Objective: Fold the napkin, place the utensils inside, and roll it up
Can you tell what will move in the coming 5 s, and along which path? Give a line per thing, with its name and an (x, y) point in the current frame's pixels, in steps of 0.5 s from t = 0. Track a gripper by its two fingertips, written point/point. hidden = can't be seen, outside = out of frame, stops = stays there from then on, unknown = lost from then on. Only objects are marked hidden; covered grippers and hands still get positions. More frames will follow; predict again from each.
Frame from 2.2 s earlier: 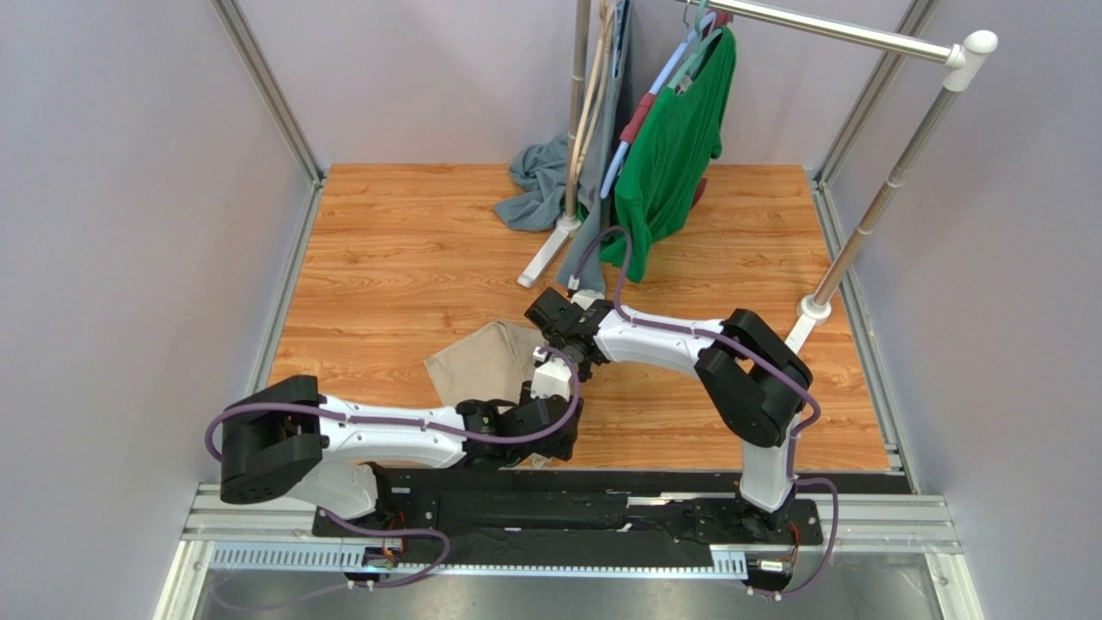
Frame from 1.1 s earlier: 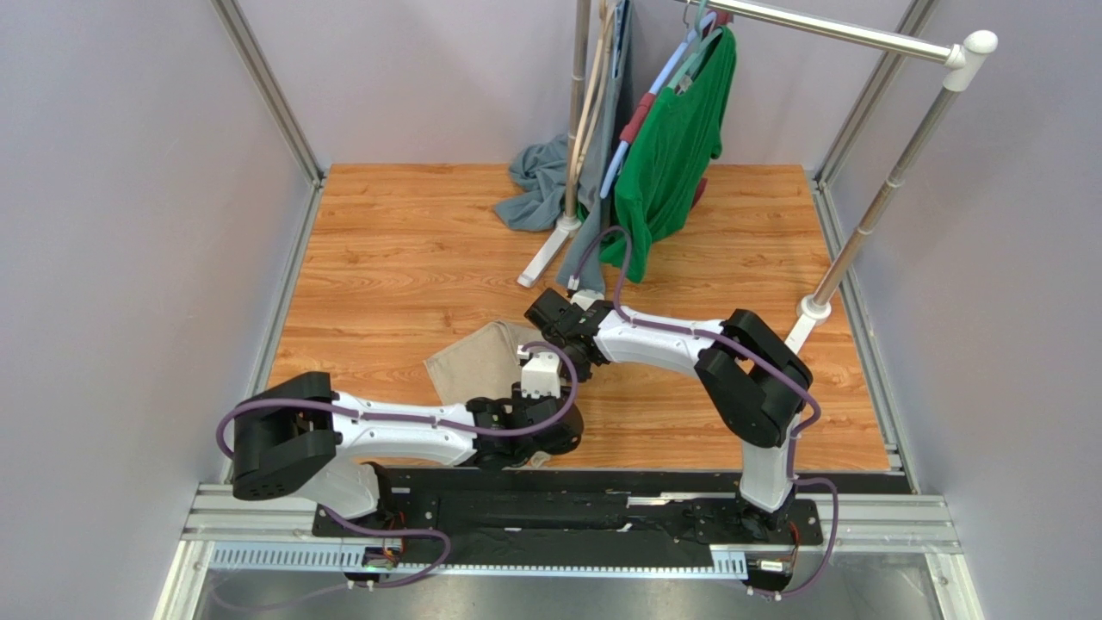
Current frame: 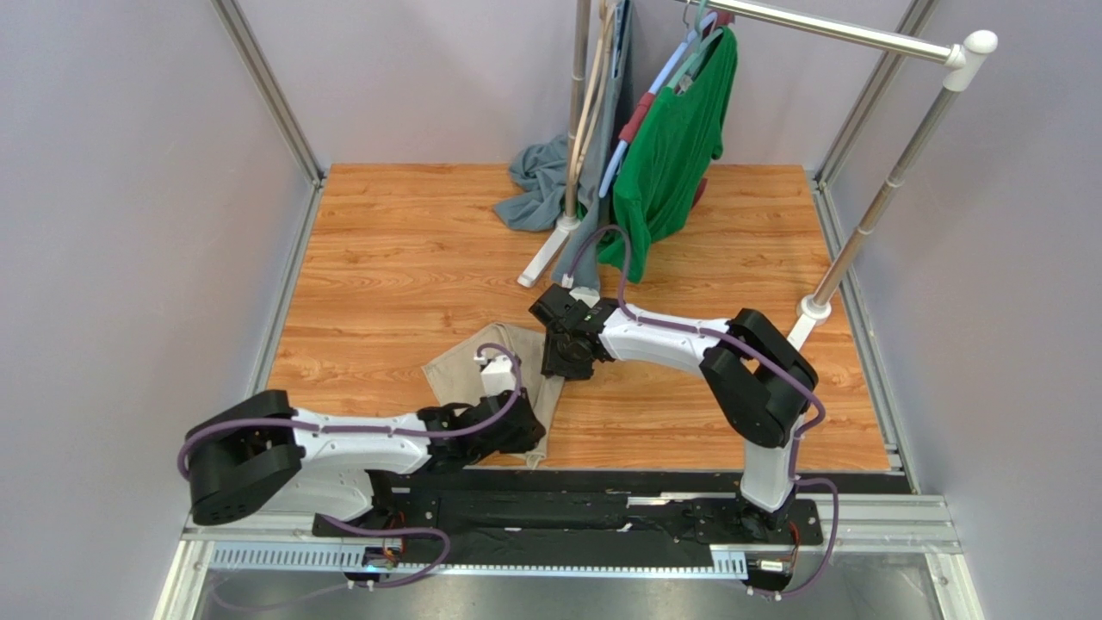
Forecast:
beige cloth napkin: (499, 384) (503, 382) (489, 389) (487, 392) (487, 396) (489, 399) (525, 380) (536, 373) (534, 366) (525, 366) (519, 373)
robot's left gripper: (537, 428)/(543, 428) (530, 426)/(534, 426) (513, 432)/(516, 431) (515, 434)/(518, 433) (522, 434)/(525, 433) (528, 432)/(531, 430) (528, 405)/(549, 397) (486, 401)/(515, 395) (476, 405)/(506, 400) (473, 407)/(502, 403) (465, 403)/(494, 399)
robot's right gripper: (550, 372)/(568, 375) (574, 361)/(594, 357) (558, 388)/(575, 378) (539, 390)/(557, 394) (528, 385)/(546, 392) (528, 383)/(534, 385) (561, 365)/(562, 365) (580, 345)/(581, 345) (569, 338)/(570, 338) (557, 340)/(560, 339) (535, 352)/(551, 347)

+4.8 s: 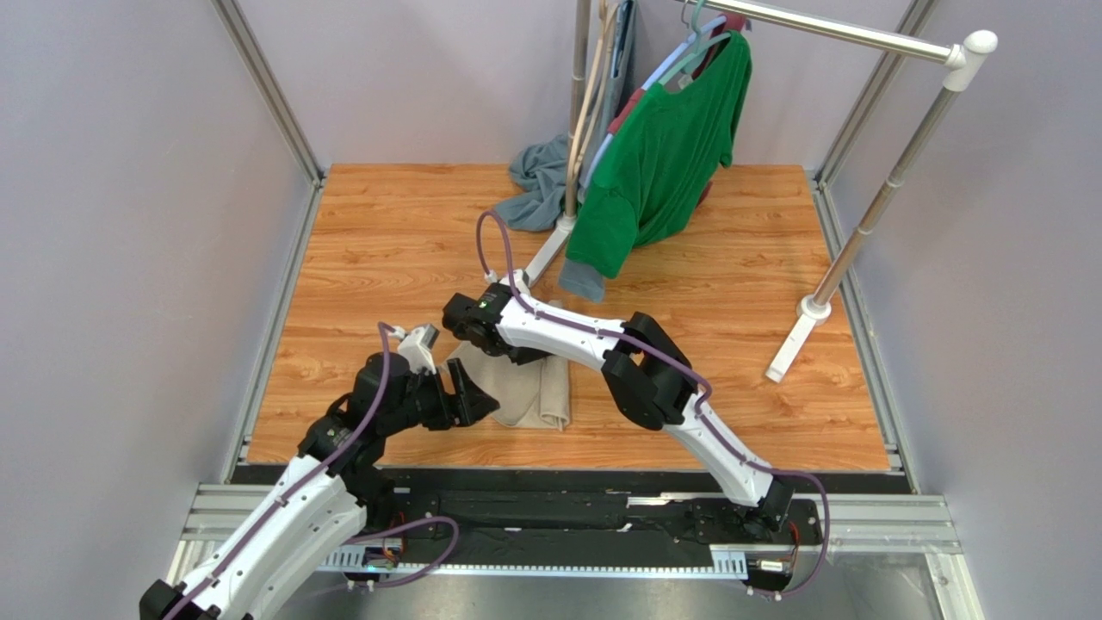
beige cloth napkin: (520, 372) (520, 372) (525, 369) (524, 368) (479, 382) (465, 389) (465, 389) (479, 370) (501, 345) stops
robot's left gripper: (469, 406)/(497, 402) (455, 395)/(484, 391) (456, 394)/(487, 385) (451, 369)/(482, 353) (395, 313)/(424, 292) (397, 349)/(427, 327) (392, 347)/(423, 325) (391, 339)/(423, 319) (396, 354)/(427, 334) (410, 373)/(435, 350) (412, 370)/(437, 348)
robot's right gripper: (547, 351)/(559, 347) (516, 339)/(542, 334) (582, 355)/(610, 357) (588, 372)/(611, 376) (497, 422)/(520, 420) (503, 374)/(526, 365) (457, 375)/(473, 362) (473, 344)/(490, 337) (492, 328)/(514, 327) (512, 358)/(531, 341) (501, 413)/(511, 388)

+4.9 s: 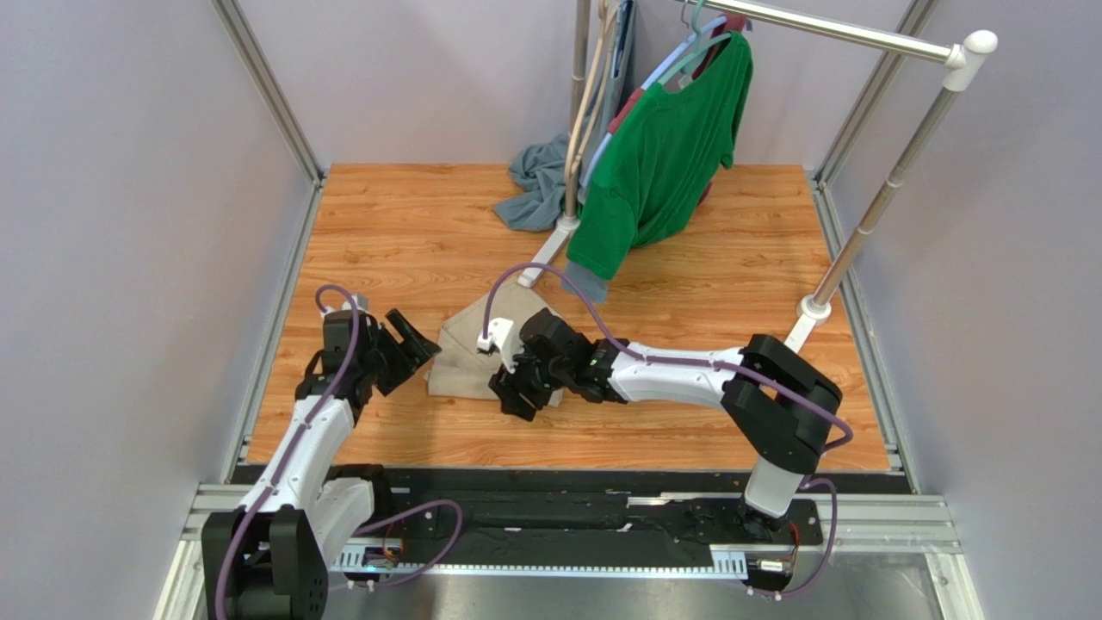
robot's left gripper: (411, 370)/(437, 347) (412, 371)/(438, 349) (413, 371)/(439, 349) (410, 366)/(436, 345) (408, 363)/(434, 344) (420, 379)/(443, 363) (435, 378)/(437, 376) stops
robot's right gripper: (504, 408)/(515, 384) (497, 402)/(507, 376) (497, 405)/(506, 379) (499, 392)/(503, 382) (499, 398)/(501, 393) (498, 399)/(499, 397) (495, 401)/(496, 399) (494, 396)/(503, 385) (491, 415)/(499, 392) stops

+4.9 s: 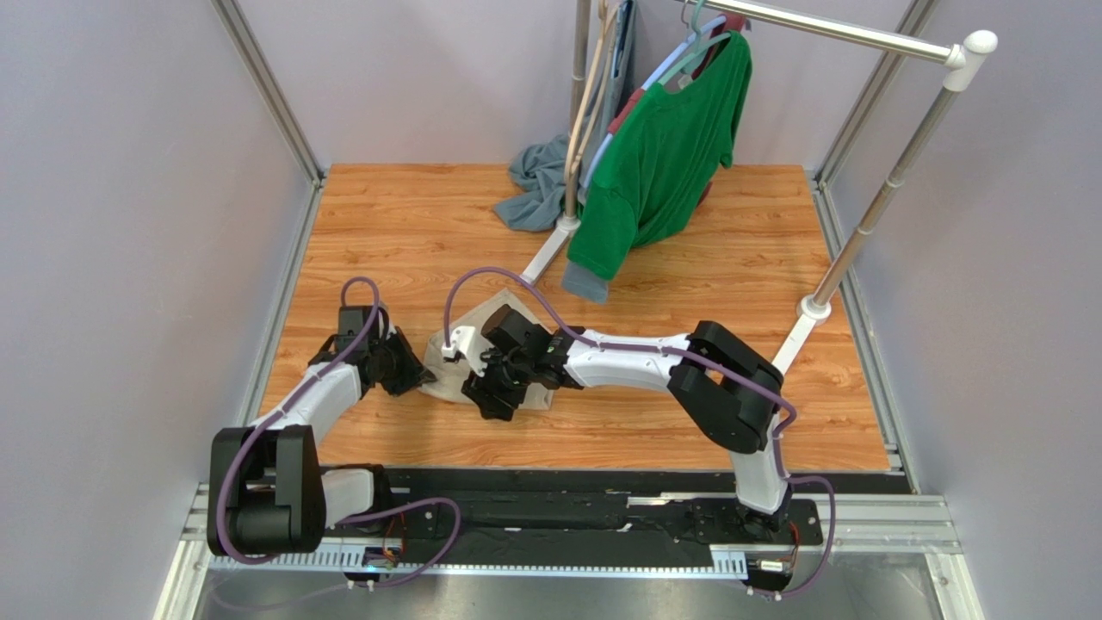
robot's left gripper: (431, 377)/(431, 377) (432, 376)/(432, 376) (423, 375)/(442, 361) (410, 370)/(432, 356) (421, 386)/(441, 373) (433, 394)/(447, 384) (434, 382)/(434, 382) (433, 381)/(433, 381) (434, 380)/(434, 380) (433, 373)/(433, 373) (421, 369)/(441, 356)
robot's right gripper: (485, 414)/(493, 391) (488, 397)/(495, 380) (491, 381)/(491, 380) (492, 390)/(493, 389) (499, 401)/(499, 401) (499, 400)/(499, 399) (495, 401)/(504, 395) (502, 417)/(511, 395) (508, 402)/(517, 378) (515, 409)/(523, 388) (512, 398)/(513, 394)

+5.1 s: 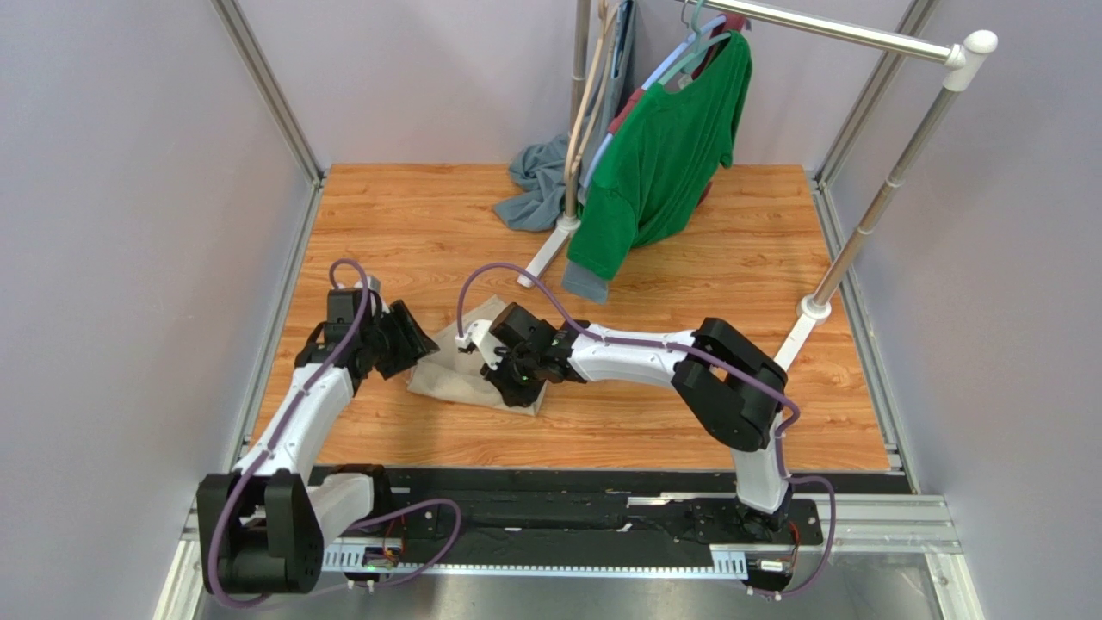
robot's left gripper: (415, 360)/(435, 347) (405, 371)/(426, 357) (411, 376)/(431, 363) (415, 383)/(422, 379) (422, 376)/(422, 376) stops

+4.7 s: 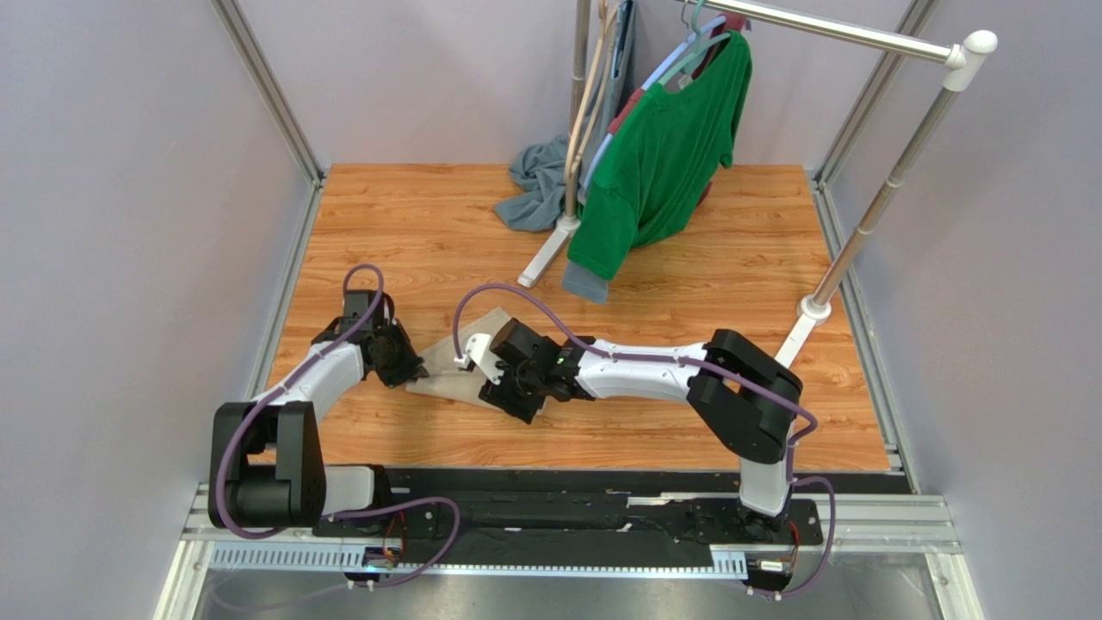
robot's left gripper: (423, 374)/(423, 374) (413, 377)/(435, 362) (394, 370)/(422, 352) (404, 387)/(432, 369) (399, 378)/(427, 362) (410, 384)/(431, 372) (428, 385)/(428, 385) stops
robot's right gripper: (512, 413)/(521, 390) (515, 402)/(517, 398) (512, 405)/(514, 402) (512, 420)/(514, 418) (512, 417)/(514, 416) (514, 413)/(516, 413) (514, 411)/(520, 410) (494, 414)/(505, 397) (480, 419)/(490, 392) stops

